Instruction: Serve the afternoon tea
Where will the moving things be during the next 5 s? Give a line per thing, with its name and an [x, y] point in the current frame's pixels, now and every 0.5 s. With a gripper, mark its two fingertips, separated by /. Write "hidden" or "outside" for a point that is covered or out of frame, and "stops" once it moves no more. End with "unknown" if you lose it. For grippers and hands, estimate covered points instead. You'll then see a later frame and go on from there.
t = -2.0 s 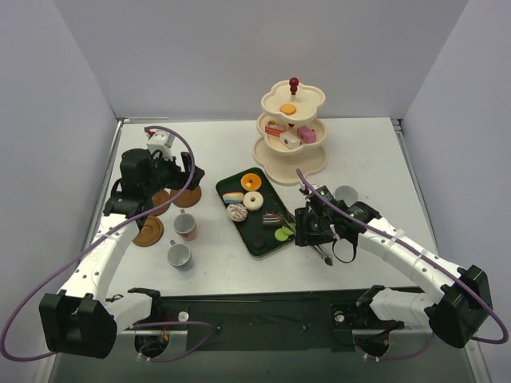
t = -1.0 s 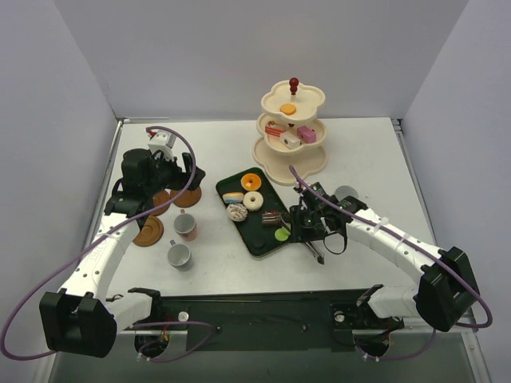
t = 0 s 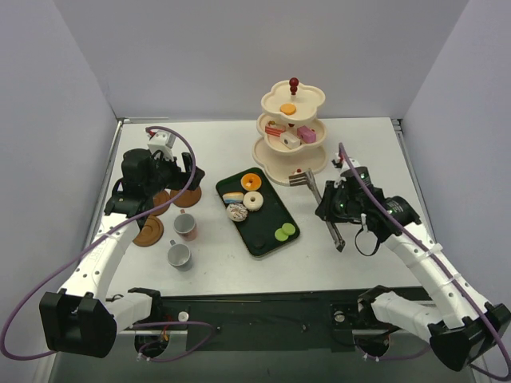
metal tongs: [323, 210] [357, 179] [350, 154] [333, 145] [316, 137] [323, 137] [324, 154] [309, 198] [293, 234] [283, 225] [278, 216]
chocolate cake slice: [299, 178] [342, 143] [336, 123] hidden hidden hidden [297, 124] stops
right gripper: [318, 213]/[327, 204] [351, 182]/[360, 175] [344, 156]/[354, 150] [328, 145]/[337, 140] [311, 136]/[320, 132] [315, 139]/[327, 131] [314, 158]/[328, 146] [301, 203]/[311, 188] [286, 241]/[293, 223] [277, 230]/[285, 216] [273, 220]/[281, 209]

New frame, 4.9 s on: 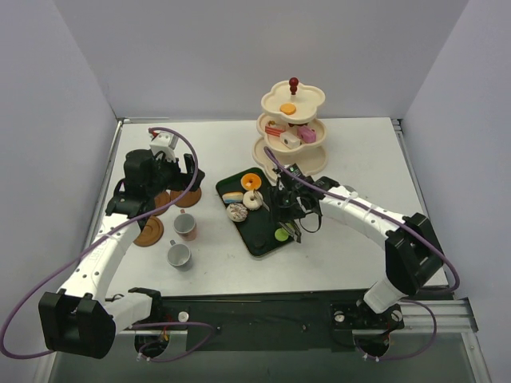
metal tongs: [279, 216] [275, 215] [277, 215] [296, 206] [323, 198] [331, 191] [327, 181] [324, 172] [339, 171] [321, 196] [279, 228]
plain white donut: [253, 200] [253, 200] [254, 199] [276, 183] [306, 173] [315, 171] [310, 167] [305, 163] stops
right gripper: [273, 220]/[282, 209] [269, 219]/[279, 208] [272, 217]/[280, 208] [292, 209]/[300, 201] [317, 201]/[327, 194] [324, 193]/[336, 185] [321, 182]/[333, 173] [317, 172]/[331, 160] [332, 173]/[346, 163] [313, 202]/[327, 188] [272, 234]/[281, 214]

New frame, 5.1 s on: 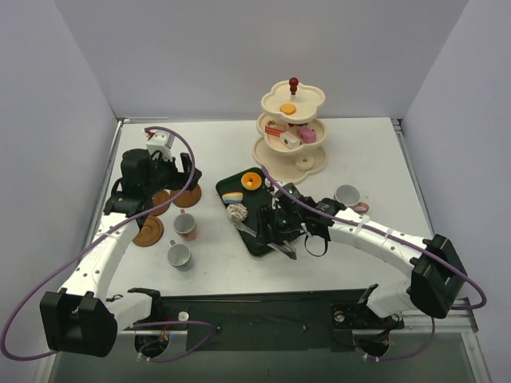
metal tongs: [266, 236] [242, 250] [232, 256] [232, 258] [232, 260] [240, 261] [253, 252] [263, 232] [258, 225] [255, 228] [252, 227]
right gripper: [259, 242]/[267, 221] [254, 238]/[261, 215] [246, 246]/[256, 221] [236, 261]/[251, 236] [226, 276]/[247, 250] [233, 278]/[250, 258] [249, 265]/[260, 251] [262, 242]/[269, 228] [257, 234]/[262, 218] [253, 235]/[260, 220] [252, 235]/[259, 219]

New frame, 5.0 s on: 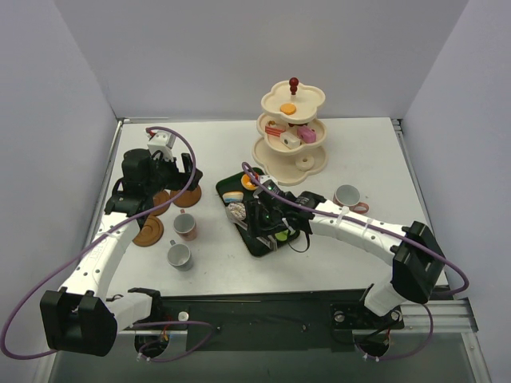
metal tongs: [252, 227] [255, 227] [282, 210] [297, 197] [299, 189] [296, 189] [291, 195] stops
chocolate-drizzled donut: [236, 211] [238, 212] [266, 191] [284, 179] [291, 174] hidden hidden [290, 171] stops
right gripper: [252, 235]/[259, 219] [254, 234]/[260, 223] [280, 218]/[288, 207] [293, 207]/[303, 197] [294, 199]/[305, 192] [292, 194]/[308, 189] [289, 197]/[311, 192] [285, 204]/[310, 202] [286, 205]/[308, 202] [288, 205]/[305, 202] [290, 207]/[303, 203]

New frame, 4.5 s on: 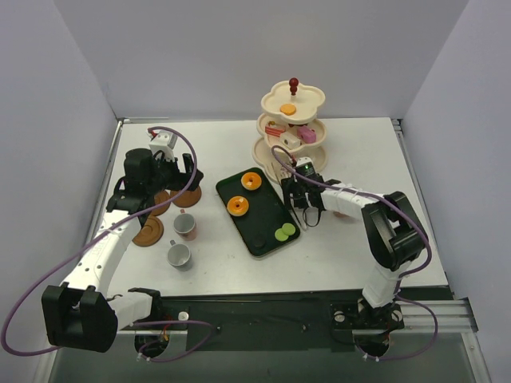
metal tongs: [291, 195] [293, 195] [298, 194] [303, 193] [299, 187] [299, 186] [296, 197] [274, 218] [264, 221] [256, 222] [258, 220]
right gripper: [288, 205]/[305, 202] [290, 207]/[303, 203] [294, 208]/[305, 203] [298, 206]/[311, 200] [292, 199]/[308, 194] [290, 199]/[310, 192] [291, 211]/[310, 200] [272, 229]/[283, 214] [261, 229]/[271, 215] [253, 229]/[263, 215] [255, 227]/[263, 215]

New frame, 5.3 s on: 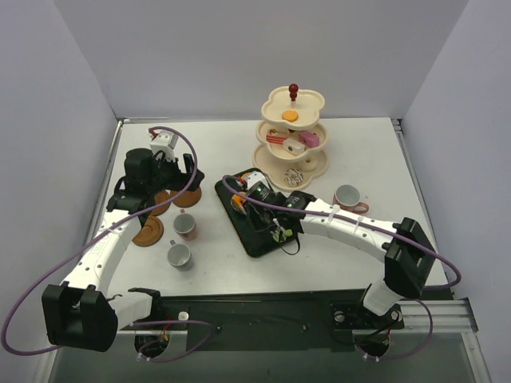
metal tongs: [259, 219] [272, 200] [281, 183] [282, 175] [284, 174] [280, 180] [268, 193] [266, 195] [264, 194] [263, 183] [265, 166]
orange donut with blue icing: [241, 203] [257, 183] [267, 169] hidden hidden hidden hidden hidden hidden hidden hidden
orange donut: [250, 181] [250, 181] [250, 181] [250, 181] [250, 181] [250, 181] [250, 181] [250, 181] [249, 178] [245, 171] hidden
right gripper: [256, 225]/[264, 215] [269, 207]/[279, 198] [278, 193]/[289, 185] [278, 189]/[291, 181] [278, 189]/[295, 180] [276, 193]/[291, 183] [268, 202]/[278, 189] [264, 201]/[273, 190] [261, 198]/[270, 190] [258, 187]/[268, 179] [260, 170]/[271, 164]

